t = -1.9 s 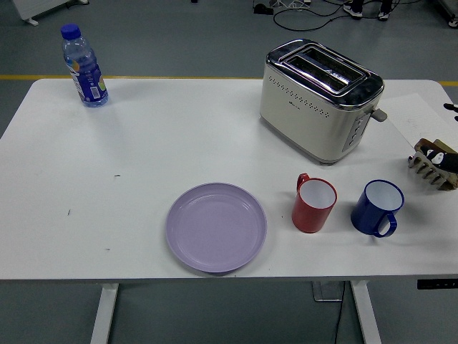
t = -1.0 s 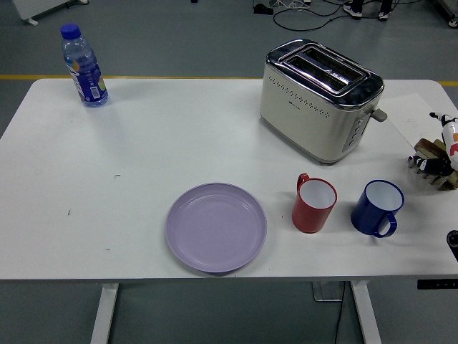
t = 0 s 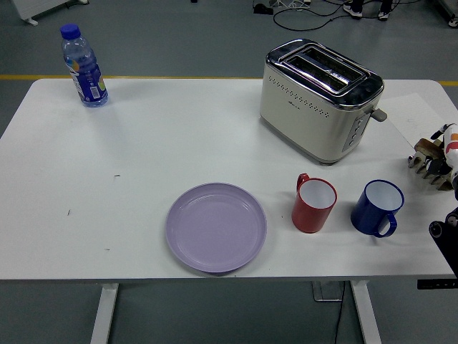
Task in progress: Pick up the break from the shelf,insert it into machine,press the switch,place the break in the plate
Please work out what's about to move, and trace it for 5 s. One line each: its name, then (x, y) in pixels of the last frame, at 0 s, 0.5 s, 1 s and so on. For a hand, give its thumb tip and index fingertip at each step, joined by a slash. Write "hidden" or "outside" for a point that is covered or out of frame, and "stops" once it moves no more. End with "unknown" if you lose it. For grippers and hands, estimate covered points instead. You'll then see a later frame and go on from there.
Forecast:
slice of bread: (434, 161) (439, 154) (446, 105) (448, 52) (423, 30) (372, 33) (343, 30) (334, 29) stops
five-fingered robot hand: (427, 159)/(432, 138) (441, 149)/(445, 134) outside outside (428, 2)/(438, 0) (366, 6)/(376, 0) (339, 2)/(346, 0) (331, 2)/(336, 0) (335, 6)/(339, 0) (331, 4)/(336, 0) (331, 4)/(336, 0)

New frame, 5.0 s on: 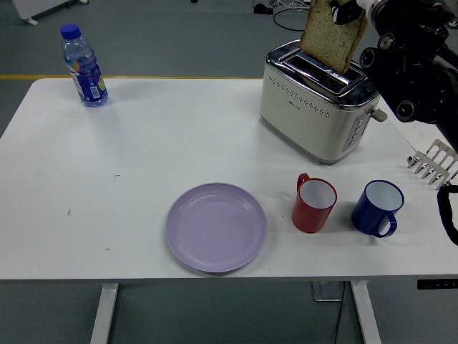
slice of bread: (334, 30) (333, 27) (331, 21) (329, 27) (327, 34) (328, 39) (326, 45) (326, 52) (321, 68) (315, 80) (315, 80)
five-fingered robot hand: (331, 4)/(336, 0) (334, 7)/(337, 0) (331, 1)/(335, 0) (328, 2)/(331, 0) (324, 6)/(328, 1) (325, 14)/(328, 3) (324, 22)/(326, 7) (324, 30)/(324, 13) (318, 38)/(321, 10) (323, 30)/(329, 3) (371, 21)/(372, 3)

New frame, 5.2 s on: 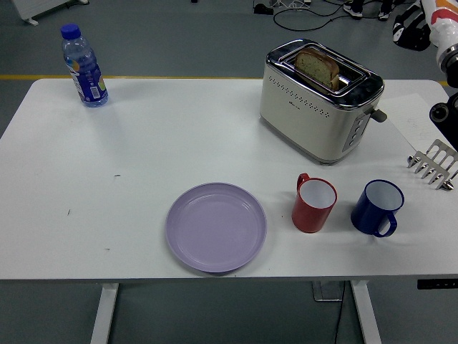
slice of bread: (315, 80) (315, 80) (315, 80) (315, 80) (315, 82) (314, 86) (313, 91) (313, 94) (314, 87) (315, 81) (315, 80)
grey toaster lever: (379, 115) (379, 115) (379, 115) (379, 115) (378, 117) (375, 122) (372, 128) (370, 134) (374, 124) (378, 117) (379, 115)
five-fingered robot hand: (396, 24)/(394, 4) (417, 83)/(406, 69) (407, 110)/(396, 101) (398, 119)/(386, 111) (393, 122)/(381, 115) (390, 129)/(378, 122) (384, 136)/(373, 129) (380, 141)/(369, 134) (393, 133)/(383, 125) (427, 105)/(418, 92) (443, 63)/(442, 43)

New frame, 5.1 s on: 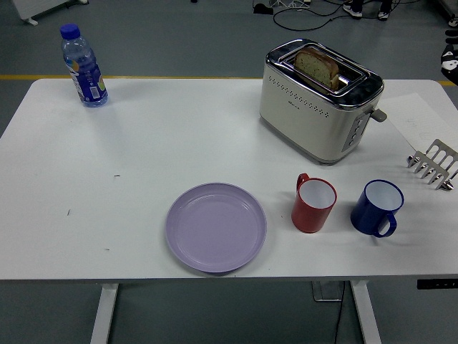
five-fingered robot hand: (445, 54)/(446, 33) outside outside outside outside outside outside outside outside outside (368, 78)/(383, 44)

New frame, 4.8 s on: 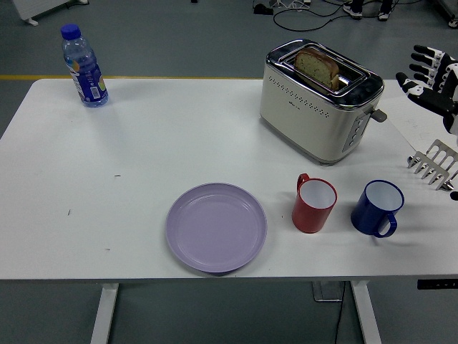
slice of bread: (315, 80) (315, 80) (315, 80) (315, 80) (315, 80) (316, 78) (323, 55) (323, 16) (276, 40) (235, 157) (217, 209)
five-fingered robot hand: (398, 75)/(414, 47) (323, 84)/(335, 38) (304, 70)/(315, 27) (307, 72)/(314, 35) (307, 71)/(310, 43) (310, 64)/(309, 45) (322, 38)/(318, 29) (327, 1)/(324, 0) (289, 22)/(286, 19) (235, 126)/(230, 112) (217, 179)/(214, 166)

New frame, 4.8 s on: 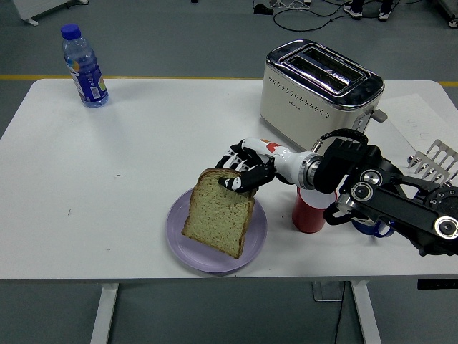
slice of bread: (220, 212) (212, 205) (211, 203) (216, 203) (220, 209) (220, 215) stops
purple plate: (216, 228) (216, 228) (216, 228) (218, 230) (222, 237) stops
five-fingered robot hand: (219, 181)/(215, 168) (213, 176)/(211, 164) (214, 177)/(209, 164) (216, 174)/(213, 163) (213, 174)/(210, 162) (209, 164)/(204, 146) (257, 62)/(258, 55) (286, 1)/(290, 0) outside outside outside

